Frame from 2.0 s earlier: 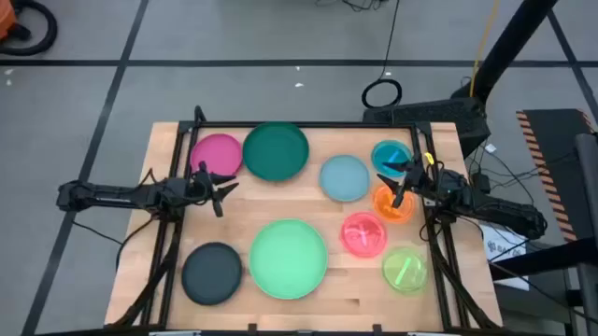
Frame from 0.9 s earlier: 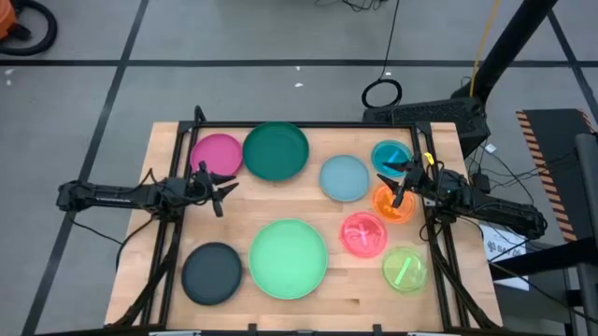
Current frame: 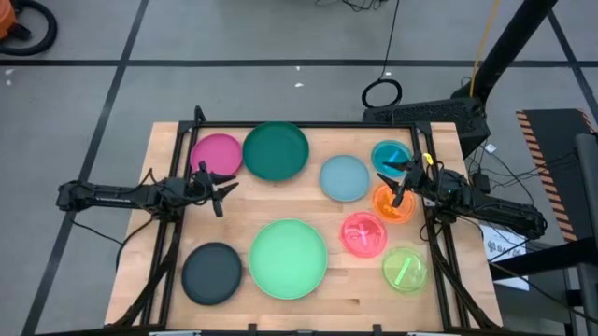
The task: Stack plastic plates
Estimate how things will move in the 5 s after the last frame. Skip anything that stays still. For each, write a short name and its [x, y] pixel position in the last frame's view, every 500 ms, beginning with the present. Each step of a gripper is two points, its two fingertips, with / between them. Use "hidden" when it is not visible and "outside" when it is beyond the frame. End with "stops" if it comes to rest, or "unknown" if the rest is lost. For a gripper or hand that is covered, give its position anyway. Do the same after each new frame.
robot's left gripper: [237, 178]/[239, 184] [235, 171]/[236, 175] [235, 172]/[236, 175] [243, 183]/[243, 187] [248, 205]/[249, 210] [257, 217]/[258, 223] [258, 220]/[260, 228] [259, 219]/[262, 231] [258, 220]/[263, 231] stops
robot's right gripper: [377, 174]/[382, 164] [381, 168]/[382, 164] [381, 164]/[384, 159] [388, 162]/[389, 154] [373, 176]/[374, 168] [361, 185]/[361, 173] [347, 195]/[347, 183] [347, 185]/[349, 172] stops

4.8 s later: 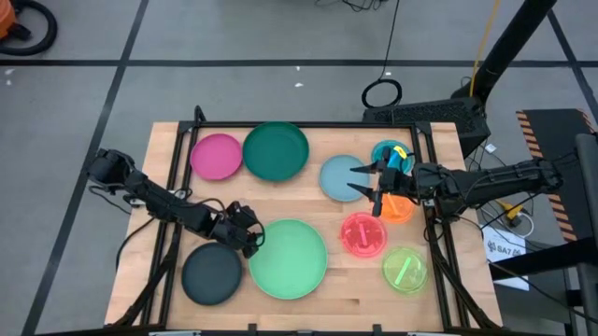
light green plate: [288, 259] [288, 259] [284, 258] [283, 258] [283, 255] [283, 247] [283, 231] [278, 200] [265, 164] [256, 145] [256, 143]
robot's left gripper: [260, 224]/[264, 235] [261, 227]/[266, 238] [262, 228]/[265, 235] [263, 229]/[264, 230] [264, 226]/[264, 226] [264, 217]/[264, 217] [262, 203]/[262, 203] [254, 176]/[254, 176] [238, 136]/[238, 136] [227, 123]/[227, 123] [231, 123]/[231, 123]

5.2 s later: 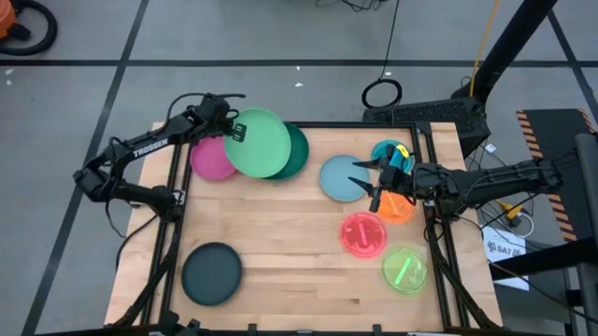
light green plate: [257, 143] [258, 143] [258, 143] [258, 143] [258, 143] [260, 146] [261, 147] [268, 149] [275, 151] stops
robot's left gripper: [232, 123]/[232, 124] [232, 124]/[233, 124] [232, 124]/[233, 124] [232, 124]/[233, 124] [232, 124]/[233, 124] [234, 126]/[236, 126] [235, 127]/[237, 127] [234, 126]/[238, 128] [240, 133]/[247, 138] [271, 156]/[274, 166] [272, 166]/[272, 176]
robot's right gripper: [349, 176]/[353, 164] [349, 177]/[353, 164] [349, 179]/[353, 166] [349, 179]/[353, 167] [349, 179]/[353, 167] [348, 180]/[352, 168] [348, 180]/[352, 168] [348, 180]/[352, 168] [348, 181]/[352, 169] [346, 175]/[352, 165] [331, 180]/[337, 171]

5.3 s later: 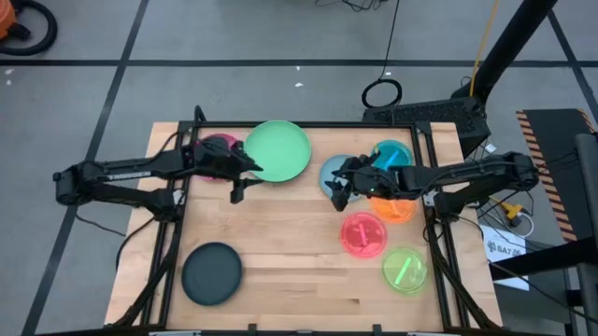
dark gray plate: [211, 273] [211, 273] [211, 273] [211, 273] [211, 273] [211, 273] [211, 273] [214, 275] [223, 273] [235, 259] [252, 234]
robot's left gripper: [263, 171]/[263, 182] [246, 171]/[247, 182] [243, 192]/[243, 202] [228, 224]/[227, 234] [219, 239]/[217, 250] [220, 238]/[218, 248] [224, 241]/[223, 251] [224, 245]/[224, 251] [228, 250]/[228, 250] [238, 236]/[238, 236] [255, 205]/[255, 205]
robot's right gripper: [325, 181]/[331, 173] [324, 188]/[331, 180] [319, 195]/[325, 186] [315, 199]/[319, 189] [326, 210]/[329, 198] [329, 217]/[332, 205] [329, 217]/[333, 205] [329, 217]/[332, 205] [329, 217]/[332, 205] [329, 205]/[332, 193] [336, 192]/[339, 180]

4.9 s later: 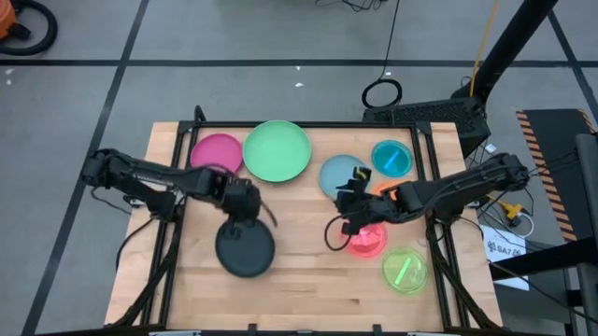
dark gray plate: [245, 247] [273, 183] [271, 139] [268, 141] [269, 141] [271, 142] [272, 141] [272, 142] [274, 145] [274, 148] [274, 151]
robot's left gripper: [250, 216]/[250, 216] [265, 150]/[265, 150] [253, 122]/[253, 122] [247, 126]/[247, 126] [250, 127]/[250, 127] [251, 127]/[251, 127] [252, 126]/[252, 126] [252, 126]/[252, 126] [255, 129]/[255, 129] stops
robot's right gripper: [334, 199]/[337, 186] [343, 182]/[348, 170] [355, 174]/[361, 163] [364, 171]/[370, 160] [364, 171]/[370, 160] stops

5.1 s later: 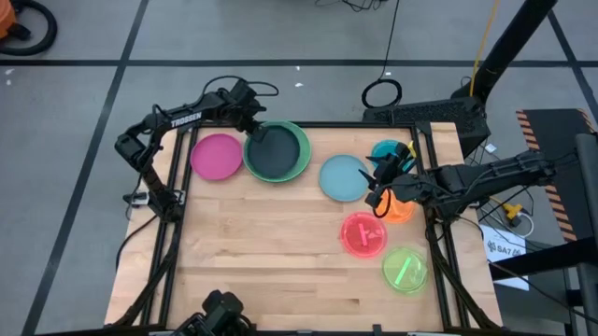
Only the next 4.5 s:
robot's left gripper: [255, 129]/[258, 132] [260, 127]/[264, 132] [277, 135]/[279, 143] [265, 162]/[267, 170] [242, 163]/[244, 172] [224, 167]/[227, 174] [221, 167]/[225, 173] [224, 173]/[226, 179] stops

